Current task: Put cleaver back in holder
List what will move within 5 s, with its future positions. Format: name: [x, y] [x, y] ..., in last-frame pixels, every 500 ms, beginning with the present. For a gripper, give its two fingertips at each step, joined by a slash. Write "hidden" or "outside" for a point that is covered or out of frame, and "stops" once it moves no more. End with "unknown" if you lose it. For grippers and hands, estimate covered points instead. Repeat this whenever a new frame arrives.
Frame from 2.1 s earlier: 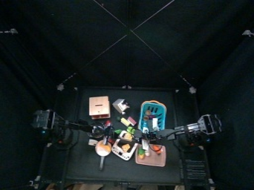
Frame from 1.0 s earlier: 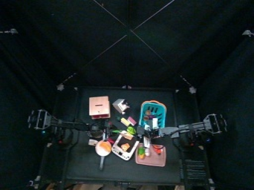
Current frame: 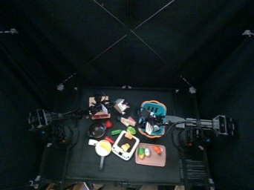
cleaver with black handle: [131, 123] [133, 115] [132, 116] [132, 114] [132, 114] [131, 113] [130, 113] stops
left gripper: [115, 107]/[115, 103] [119, 111]/[122, 103] stops
right gripper: [136, 126]/[137, 124] [138, 118]/[139, 116] [136, 119]/[137, 117] [136, 117]/[137, 115] [135, 117]/[136, 115] [134, 116]/[135, 114] [132, 116]/[134, 114] [131, 116]/[132, 114] stops

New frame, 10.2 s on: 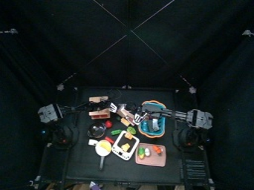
cleaver with black handle: [129, 117] [128, 115] [128, 114] [127, 114] [126, 114] stops
right gripper: [132, 120]/[133, 118] [132, 119]/[133, 117] [131, 117]/[132, 116] [130, 117]/[131, 115] [128, 116]/[130, 114] [127, 116]/[129, 114] [127, 116]/[128, 114] [126, 116]/[128, 113] [125, 116]/[127, 112] [123, 116]/[127, 111] [122, 115]/[126, 109]

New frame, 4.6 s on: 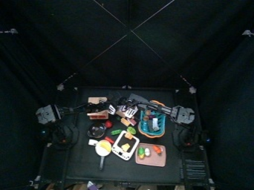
right gripper: [123, 116]/[127, 110] [124, 116]/[128, 109] [131, 118]/[133, 110] [135, 124]/[136, 114] [137, 125]/[137, 115] [134, 127]/[135, 117] [132, 129]/[134, 119] [131, 128]/[134, 118] [132, 128]/[134, 118] stops

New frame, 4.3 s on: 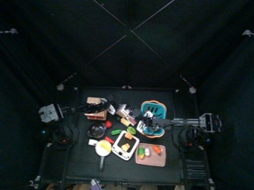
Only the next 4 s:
left gripper: [118, 115]/[123, 105] [119, 115]/[124, 105] [120, 116]/[124, 106] [120, 116]/[125, 107] [121, 117]/[126, 107] stops
right gripper: [132, 127]/[134, 117] [131, 126]/[134, 117] [131, 125]/[133, 116] [130, 124]/[133, 115] [130, 122]/[133, 114] [129, 121]/[132, 113] [128, 120]/[131, 112] [127, 119]/[130, 112] [124, 117]/[128, 111]

